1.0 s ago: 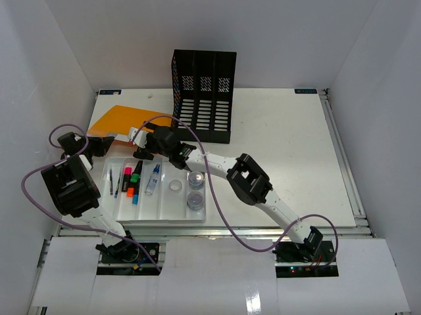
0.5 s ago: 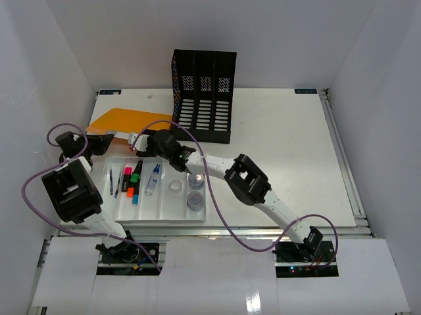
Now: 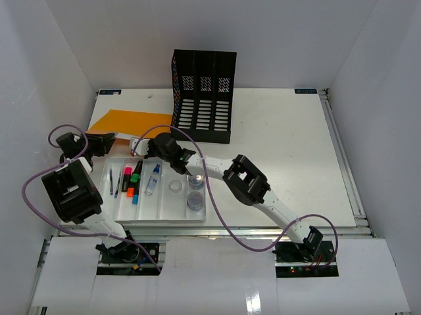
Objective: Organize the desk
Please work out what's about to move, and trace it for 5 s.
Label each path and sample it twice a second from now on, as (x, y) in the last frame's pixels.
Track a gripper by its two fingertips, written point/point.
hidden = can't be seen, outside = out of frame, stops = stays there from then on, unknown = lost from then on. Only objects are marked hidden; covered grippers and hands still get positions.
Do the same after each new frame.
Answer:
orange folder: (130, 127) (133, 126) (131, 121) (133, 99) (142, 65) (151, 47) (153, 56) (150, 60) (149, 66) (151, 71) (165, 73)
robot's left gripper: (114, 139)/(113, 133) (114, 139)/(113, 127) (119, 132)/(119, 132) (97, 102)/(97, 102) (120, 66)/(120, 66) (130, 58)/(130, 58) (137, 67)/(137, 67) (133, 72)/(133, 72) (131, 77)/(132, 77) (132, 82)/(133, 81) (153, 83)/(153, 82)
robot's right gripper: (148, 139)/(149, 139) (149, 142)/(149, 141) (148, 151)/(152, 134) (151, 150)/(151, 127) (218, 162)/(221, 139) (245, 178)/(249, 157) (250, 178)/(254, 157) stops

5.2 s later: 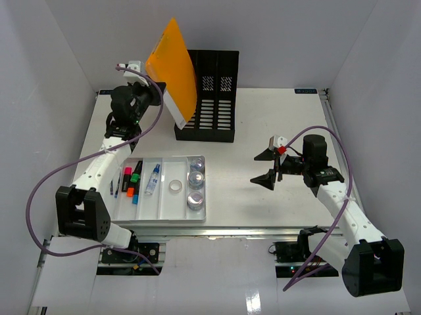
orange folder: (172, 73) (176, 72) (181, 70) (184, 71) (184, 75) (186, 86) stops
robot's left gripper: (163, 82)/(164, 82) (167, 80)/(167, 80) (171, 80)/(172, 80) (177, 80)/(177, 81) (179, 84)/(179, 84) (167, 89)/(189, 92) (153, 78)/(178, 83) (148, 138)/(170, 146) (148, 151)/(169, 158) stops
robot's right gripper: (250, 179)/(254, 159) (250, 179)/(253, 159) (250, 179)/(253, 159) (250, 179)/(253, 159) (250, 179)/(253, 159) (252, 178)/(256, 157) (263, 167)/(273, 149) (279, 155)/(297, 145) (289, 155)/(310, 152) stops

